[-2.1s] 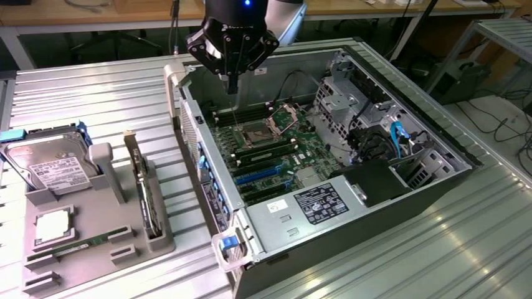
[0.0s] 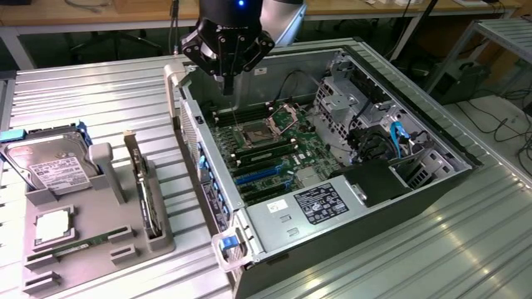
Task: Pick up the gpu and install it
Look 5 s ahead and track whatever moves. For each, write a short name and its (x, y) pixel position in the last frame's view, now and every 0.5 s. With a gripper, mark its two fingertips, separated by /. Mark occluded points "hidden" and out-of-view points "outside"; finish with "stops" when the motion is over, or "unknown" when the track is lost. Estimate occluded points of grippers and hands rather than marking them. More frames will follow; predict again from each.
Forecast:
gripper: (227, 92)/(227, 92) (226, 92)/(226, 92) (225, 92)/(225, 92) (224, 93)/(223, 93) (222, 97)/(222, 97) (218, 101)/(218, 102) (212, 105)/(212, 105) (207, 108)/(207, 108) (202, 111)/(202, 111) (198, 114)/(197, 114) (193, 117)/(193, 117)

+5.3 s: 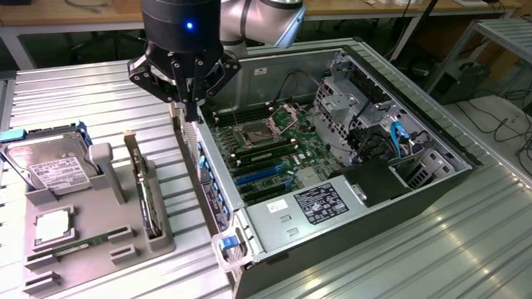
gripper: (191, 118)/(190, 118) (187, 120)/(187, 120) (184, 121)/(184, 121) (183, 122)/(182, 122) (181, 122)/(181, 123) (181, 123)/(181, 123) (181, 123)/(181, 123) (179, 123)/(178, 123) (176, 124)/(175, 124) (173, 125)/(173, 125) (171, 125)/(171, 125)

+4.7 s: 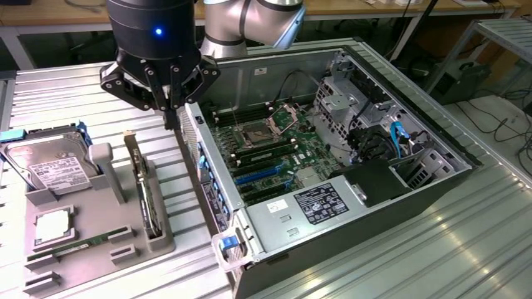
gripper: (172, 125)/(172, 125) (171, 125)/(170, 125) (168, 126)/(168, 126) (165, 126)/(165, 126) (161, 127)/(161, 127) (155, 129)/(155, 129) (150, 130)/(150, 130) (146, 131)/(145, 131) (141, 133)/(141, 133) (137, 134)/(136, 134) (133, 135)/(132, 135)

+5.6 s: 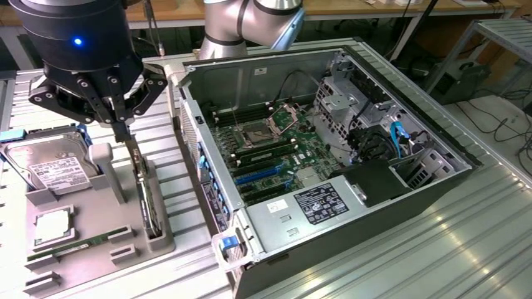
gripper: (125, 137)/(124, 137) (115, 139)/(115, 139) (115, 139)/(114, 139) (115, 139)/(114, 139) (115, 139)/(114, 139) (127, 136)/(101, 142) (135, 134)/(91, 142) (135, 136)/(92, 145) (136, 136)/(93, 146) (136, 138)/(93, 147) (137, 141)/(95, 150)

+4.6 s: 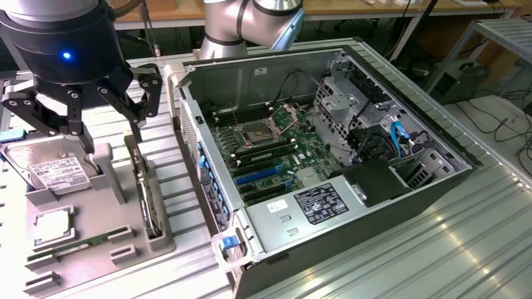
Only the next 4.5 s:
gripper: (136, 139)/(94, 148) (137, 141)/(95, 151) (138, 144)/(96, 153) (139, 147)/(98, 157) (140, 151)/(99, 160) (142, 157)/(102, 167) (144, 161)/(105, 171) (145, 163)/(106, 173) (146, 166)/(108, 175) (146, 168)/(109, 177)

